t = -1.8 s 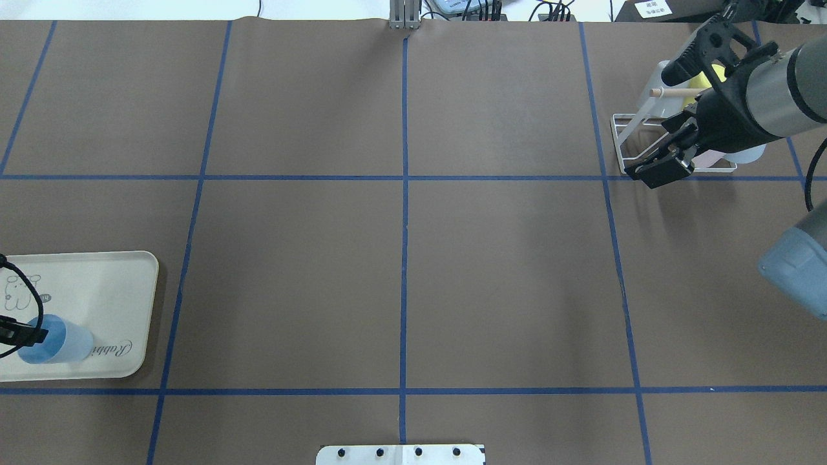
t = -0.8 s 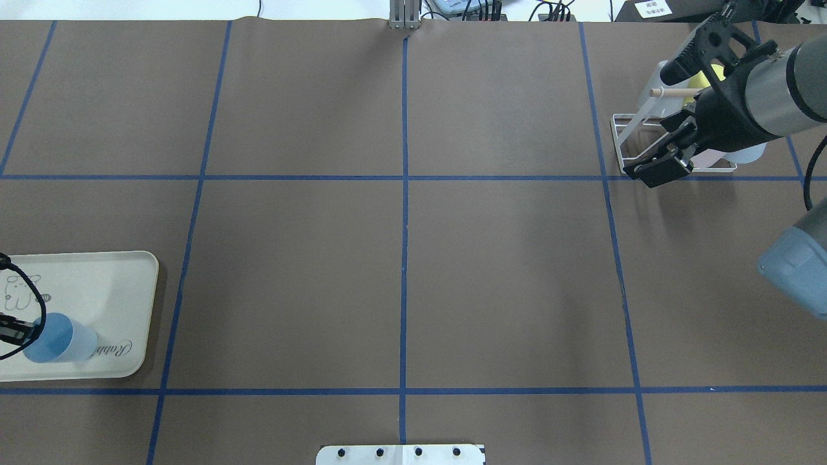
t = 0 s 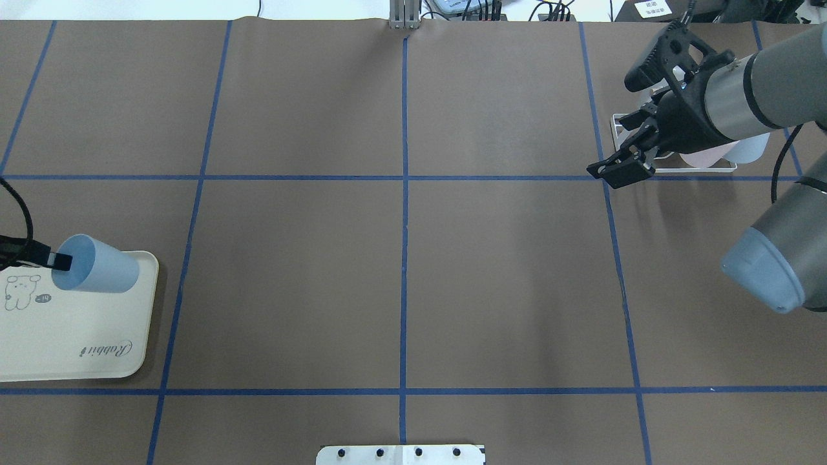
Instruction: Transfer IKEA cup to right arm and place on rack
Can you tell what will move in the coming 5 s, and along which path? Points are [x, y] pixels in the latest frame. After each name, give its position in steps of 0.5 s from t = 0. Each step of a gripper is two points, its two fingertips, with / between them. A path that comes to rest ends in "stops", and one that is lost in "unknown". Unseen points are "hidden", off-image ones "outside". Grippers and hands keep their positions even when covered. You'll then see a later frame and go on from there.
light blue plastic cup: [96, 265] [179, 201] [240, 173] [285, 170] [326, 175] [342, 184] [349, 183] [350, 185] [352, 186] [356, 185] [370, 175]
robot's left gripper: [67, 265]/[68, 265] [158, 200]/[159, 200] [212, 168]/[212, 167] [265, 170]/[266, 169] [297, 185]/[298, 185] [314, 196]/[315, 195] [321, 193]/[322, 192] [323, 192]/[324, 191] [326, 190]/[327, 189] [313, 196]/[338, 176] [263, 181]/[301, 149]
robot's right gripper: [588, 172]/[617, 128] [509, 180]/[535, 133] [409, 209]/[439, 158] [364, 233]/[394, 177] [355, 237]/[384, 179] [353, 236]/[382, 177] [352, 235]/[381, 177] [351, 233]/[377, 179] [350, 227]/[373, 182] [351, 226]/[372, 184] [366, 213]/[387, 172]

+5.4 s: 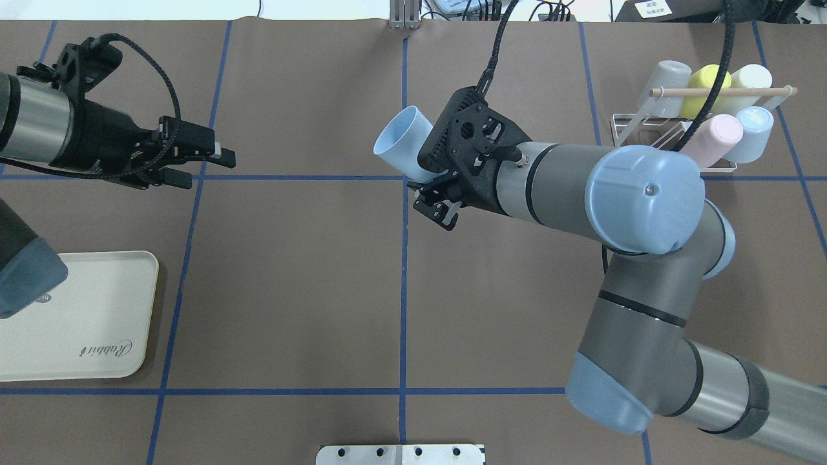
light blue plastic cup: [410, 145] [516, 115] [611, 88] [678, 75] [707, 81] [724, 92] [740, 102] [732, 108] [728, 110] [722, 112] [712, 118]
robot's left gripper: [195, 180]/[235, 161] [64, 181]/[109, 182] outside/[4, 204] outside outside outside outside outside outside outside/[3, 198] outside/[5, 197]
robot's right gripper: [417, 184]/[439, 145] [522, 148]/[543, 110] [637, 113]/[649, 69] [736, 88]/[733, 42] [757, 82]/[741, 43] [761, 103]/[740, 68] [759, 117]/[736, 85] [752, 124]/[730, 92] [750, 124]/[727, 93] [746, 123]/[723, 92] [740, 124]/[717, 91]

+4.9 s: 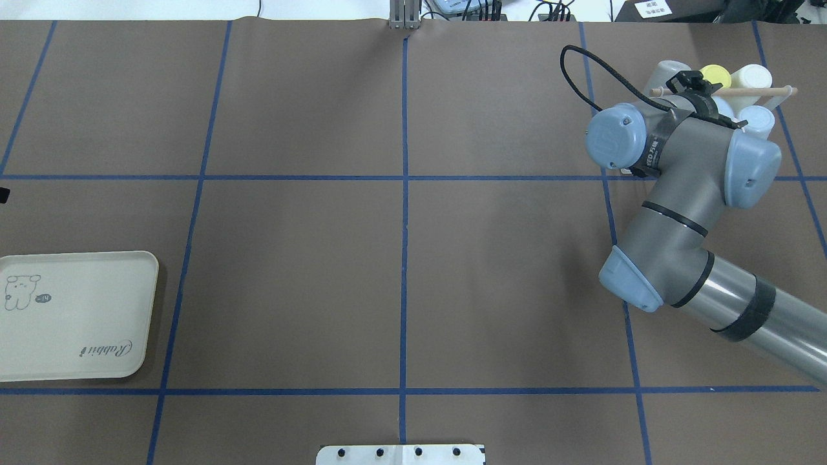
light blue plastic cup: [712, 118] hidden [673, 137] stops
robot's left gripper: outside/[4, 197] outside/[6, 196] outside/[0, 194] outside outside outside outside outside outside outside outside
robot's right gripper: [741, 124]/[717, 91] [739, 127]/[709, 84] [739, 96]/[719, 45] [782, 80]/[791, 26] outside outside outside outside stops

